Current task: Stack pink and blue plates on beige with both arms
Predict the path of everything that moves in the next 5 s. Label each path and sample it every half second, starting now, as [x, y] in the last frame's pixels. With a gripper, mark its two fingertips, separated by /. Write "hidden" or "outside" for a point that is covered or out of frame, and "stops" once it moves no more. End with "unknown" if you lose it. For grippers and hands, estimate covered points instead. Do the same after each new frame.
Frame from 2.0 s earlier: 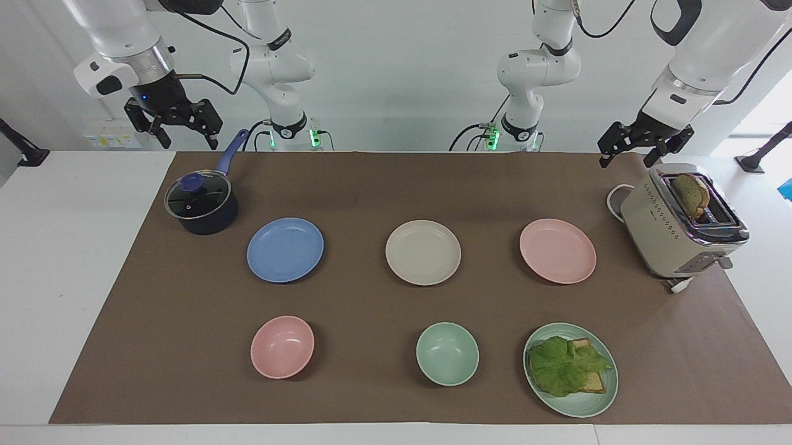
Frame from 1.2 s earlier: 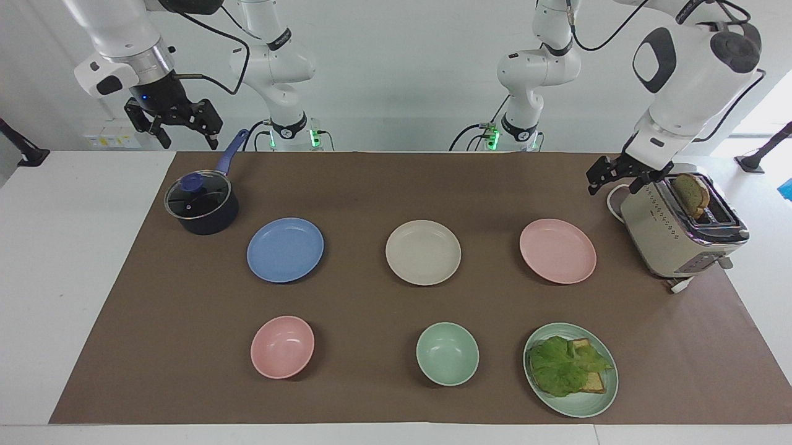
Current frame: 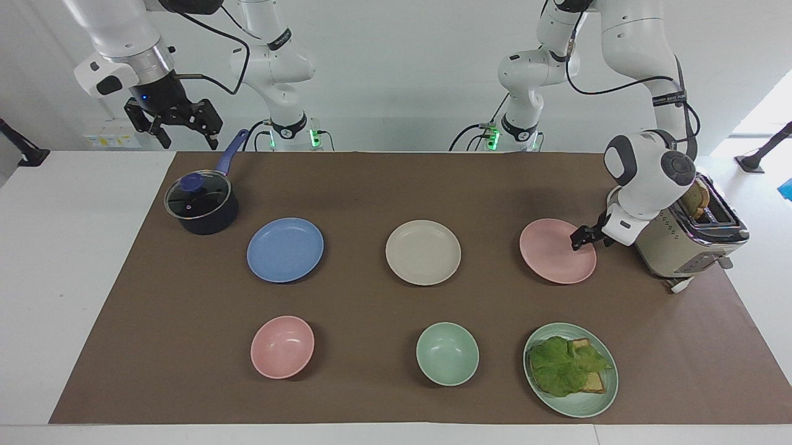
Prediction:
pink plate: [558, 251] [557, 251] [552, 252] [556, 251] [551, 236] [476, 236] [424, 242] [422, 246] stops
robot's left gripper: [574, 247]/[603, 243] [582, 248]/[589, 247] [587, 243]/[589, 243] [593, 229]/[595, 229] [538, 224]/[540, 224] [481, 223]/[483, 223] [457, 231]/[459, 231] [456, 235]/[457, 235] [448, 237]/[469, 232] [470, 243]/[500, 238] [545, 236]/[579, 234]
robot's right gripper: [170, 145]/[214, 147] [170, 145]/[214, 147] [170, 145]/[214, 147] [170, 145]/[214, 147] [170, 145]/[214, 147] [170, 145]/[214, 147] [170, 145]/[214, 147] [169, 145]/[213, 147] [166, 149]/[211, 151] [192, 191]/[234, 191] [214, 239]/[252, 238]

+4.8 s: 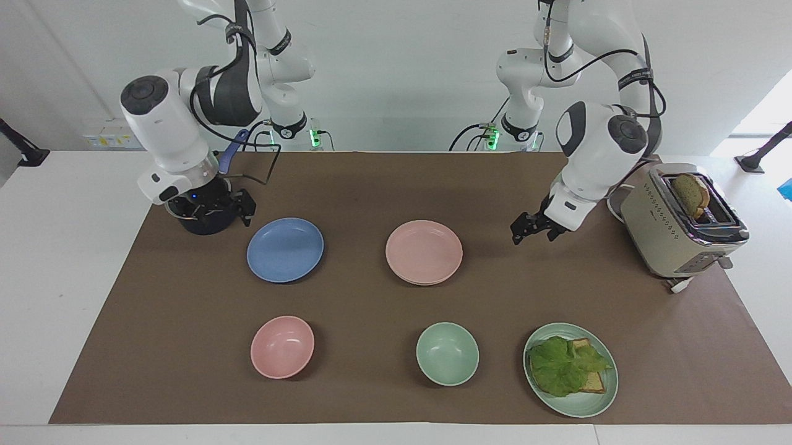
blue plate: [285, 250] [285, 250] [285, 250] [285, 250] [289, 247] [312, 240] [398, 247] [414, 251] [427, 256] stops
robot's left gripper: [516, 242]/[548, 238] [582, 219]/[618, 219] [588, 190]/[629, 191] [593, 178]/[636, 179] [603, 178]/[645, 178] [604, 178]/[646, 178] [604, 178]/[646, 178] [595, 178]/[637, 178] stops
robot's right gripper: [208, 223]/[247, 223] [228, 249]/[263, 246] [231, 256]/[262, 255] [250, 256]/[257, 255] [246, 244]/[248, 244] [288, 240]/[290, 240] [361, 248]/[363, 248] [385, 253]/[387, 252] [389, 259]/[391, 259] [385, 260]/[392, 258] [374, 261]/[401, 257]

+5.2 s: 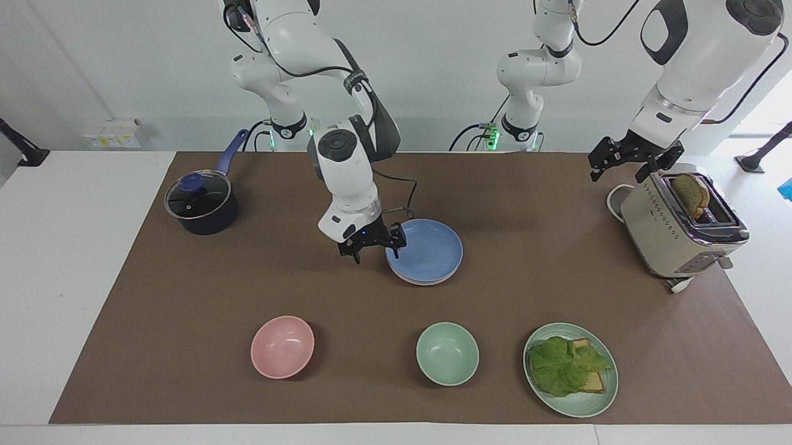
robot's right gripper: [358, 262]/[394, 257] [309, 258]/[348, 257] [277, 236]/[318, 236] [237, 201]/[279, 203] [204, 169]/[246, 175] [172, 147]/[213, 153] [175, 147]/[215, 153] [174, 147]/[215, 153] [169, 148]/[210, 153] stops

